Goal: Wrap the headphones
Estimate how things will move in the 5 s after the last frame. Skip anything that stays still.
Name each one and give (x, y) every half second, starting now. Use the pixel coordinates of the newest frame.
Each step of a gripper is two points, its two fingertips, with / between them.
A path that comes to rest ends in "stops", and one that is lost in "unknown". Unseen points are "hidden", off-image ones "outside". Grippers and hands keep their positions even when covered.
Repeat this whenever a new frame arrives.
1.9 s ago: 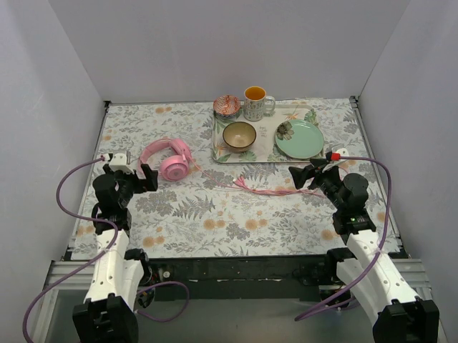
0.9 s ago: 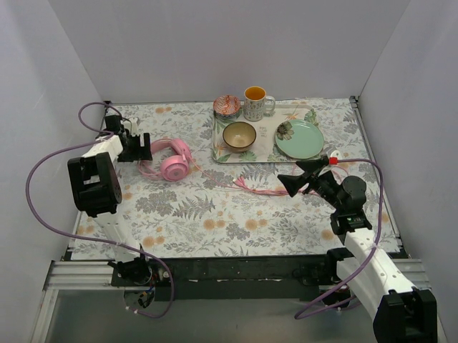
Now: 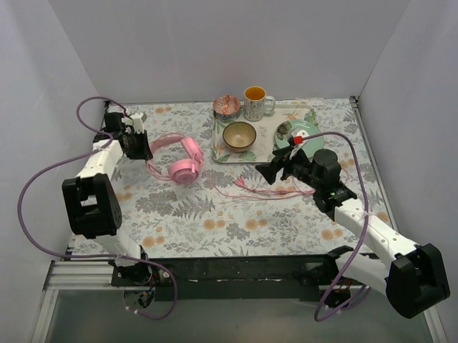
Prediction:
pink headphones: (175, 159) (173, 116) (171, 98) (171, 97) (170, 96) (177, 102) (190, 117) (203, 137) (211, 154) (219, 161) (229, 146)
pink headphone cable: (275, 188) (266, 181) (256, 179) (252, 177) (250, 175) (250, 170) (249, 173) (248, 179) (259, 174) (269, 167) (272, 164)
robot's left gripper: (151, 156)/(152, 156) (147, 100)/(149, 100) (143, 85)/(144, 85) (142, 85)/(144, 85) (141, 83)/(143, 83) (138, 91)/(140, 91) (172, 111)/(174, 111) (177, 118)/(179, 119) (191, 131)/(193, 133) (195, 141)/(197, 142) (208, 123)/(210, 124)
robot's right gripper: (256, 165)/(272, 152) (247, 171)/(262, 151) (242, 183)/(254, 164) (243, 183)/(255, 164) (241, 196)/(251, 178) (250, 175)/(250, 175) (237, 162)/(237, 162) (234, 146)/(234, 146) (235, 123)/(235, 123) (270, 95)/(270, 95) (277, 113)/(277, 113)

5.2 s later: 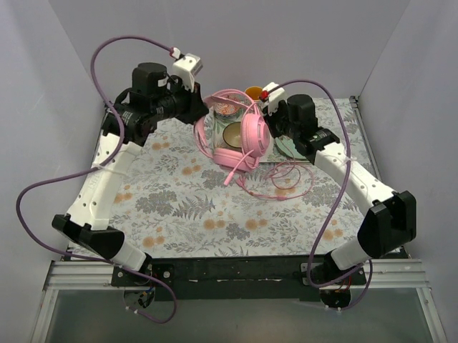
pink headphones: (233, 134) (232, 101) (218, 69) (195, 51) (186, 63) (181, 90) (186, 118) (192, 129) (200, 143) (205, 140) (211, 136)
pink headphone cable: (272, 166) (265, 159) (254, 155) (232, 159) (214, 165) (214, 171) (234, 172) (244, 168) (250, 165) (252, 163) (253, 161)
robot's left gripper: (207, 109)/(209, 110) (199, 70)/(201, 70) (189, 46)/(191, 46) (162, 52)/(164, 51) (158, 72)/(160, 71) (145, 86)/(147, 85) (161, 107)/(163, 108) (161, 110)/(163, 111) (176, 126)/(178, 127) (187, 120)/(189, 121) (189, 109)/(191, 110)
robot's right gripper: (265, 120)/(265, 120) (234, 131)/(242, 123) (223, 147)/(230, 141) (203, 174)/(207, 170) (181, 187)/(181, 187) (198, 191)/(198, 191) (211, 174)/(211, 174) (242, 146)/(242, 146) (244, 109)/(244, 109) (254, 103)/(254, 103) (239, 132)/(247, 123)

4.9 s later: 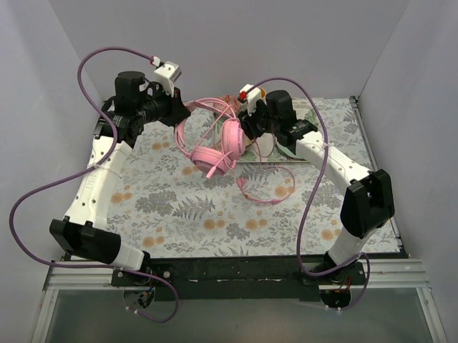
pink headphones: (210, 138) (212, 124) (212, 116) (211, 112) (181, 92) (149, 83) (134, 79) (122, 60) (124, 60) (130, 64) (137, 67)
pink headphone cable: (253, 161) (253, 158) (253, 155) (253, 153) (247, 138) (242, 129) (248, 131) (244, 129) (218, 141) (212, 148) (213, 152)
robot's left gripper: (189, 112)/(191, 113) (186, 103)/(188, 103) (185, 96)/(187, 96) (183, 90)/(185, 91) (150, 79)/(152, 79) (118, 75)/(120, 75) (102, 73)/(104, 73) (95, 61)/(97, 60) (98, 58)/(100, 57) (111, 62)/(112, 61) (115, 63)/(117, 62)
robot's right gripper: (240, 128)/(247, 121) (236, 150)/(250, 133) (244, 142)/(261, 124) (249, 141)/(249, 141) (277, 154)/(277, 154) (303, 160)/(303, 160) (328, 167)/(328, 167) (320, 173)/(320, 173) (267, 169)/(285, 161) (225, 150)/(239, 132) (204, 144)/(211, 138)

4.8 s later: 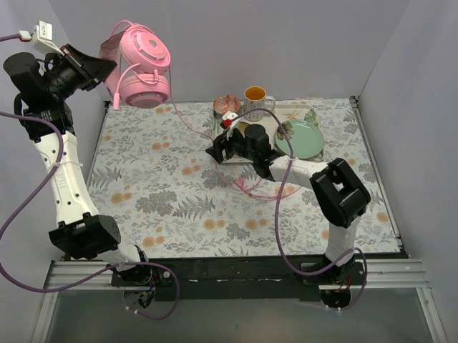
pink headphones: (137, 66) (137, 70) (138, 75) (151, 88) (153, 113) (179, 139) (195, 141) (197, 111) (192, 84) (166, 53) (145, 50)
pink headphone cable: (217, 150) (204, 156) (192, 161) (189, 168) (214, 163) (235, 159) (243, 155) (242, 144) (236, 134) (219, 129) (189, 134)
robot's left gripper: (114, 62)/(115, 61) (115, 58)/(116, 57) (100, 60)/(102, 58) (119, 93)/(121, 92) (119, 104)/(122, 104) (152, 120)/(154, 121) (172, 114)/(174, 115) (170, 84)/(172, 85) (163, 54)/(165, 55) (136, 38)/(138, 38) (117, 41)/(119, 39)
robot's right gripper: (206, 149)/(217, 137) (198, 146)/(198, 146) (176, 175)/(176, 175) (155, 193)/(155, 193) (184, 166)/(184, 166) (216, 116)/(216, 116) (245, 98)/(245, 98) (232, 113)/(235, 111) (217, 145)/(223, 139) (226, 172)/(226, 172) (192, 180)/(192, 180)

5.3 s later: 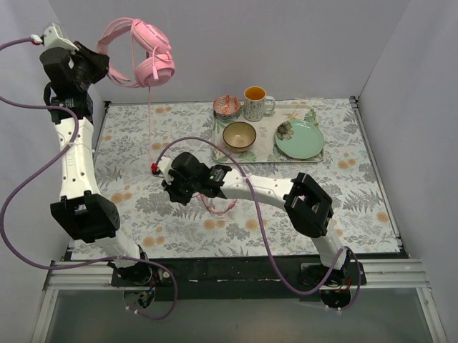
pink headphones: (138, 54) (167, 100) (178, 113) (199, 138) (203, 133) (207, 121) (210, 106) (213, 91) (211, 87) (211, 85) (209, 84)
pink headphone cable: (170, 138) (190, 160) (214, 148) (232, 144) (234, 137) (234, 130) (231, 123) (229, 116) (228, 112) (227, 110) (225, 109)
robot's left gripper: (104, 57)/(106, 55) (133, 95)/(135, 95) (146, 92)/(149, 93) (174, 116)/(176, 117) (183, 110)/(185, 111) (187, 81)/(188, 82) (190, 68)/(192, 69) (187, 60)/(189, 61) (186, 56)/(188, 56) (184, 51)/(186, 52) (183, 51)/(185, 51)
robot's right gripper: (171, 200)/(171, 200) (184, 192)/(184, 192) (229, 126)/(229, 126) (263, 88)/(263, 88) (263, 90)/(263, 90) (235, 132)/(239, 128) (220, 146)/(225, 139) (222, 159)/(233, 147) (229, 154)/(242, 143) (234, 174)/(244, 164) (229, 184)/(234, 178)

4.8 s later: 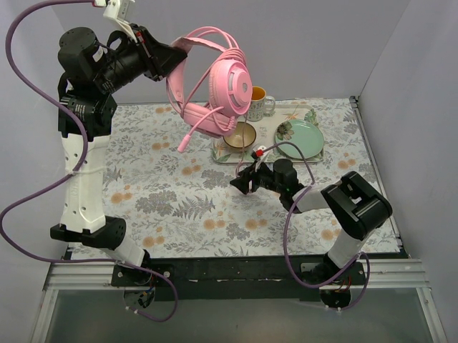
pink headphones: (210, 85) (208, 81) (168, 58) (169, 94) (178, 119) (190, 133) (207, 140) (212, 146) (203, 148) (185, 154) (179, 158)
pink headphone cable: (225, 109) (225, 109) (180, 108) (168, 134) (187, 138) (206, 128) (226, 125) (224, 135) (211, 144) (192, 152) (185, 157)
robot's left gripper: (184, 51)/(185, 51) (180, 49)/(181, 49) (145, 61)/(146, 59) (130, 87)/(133, 86) (145, 100)/(147, 101) (161, 112)/(163, 113) (184, 115)/(186, 116) (194, 125)/(195, 125) (182, 142)/(184, 141) (161, 159)/(162, 158) (154, 166)/(156, 165)
robot's right gripper: (230, 181)/(237, 173) (231, 183)/(231, 183) (196, 196)/(196, 195) (176, 208)/(176, 207) (201, 164)/(201, 164) (245, 114)/(245, 114) (270, 95)/(271, 94) (242, 139)/(242, 139) (216, 163)/(220, 162) (206, 180)/(209, 180) (200, 182)/(203, 182)

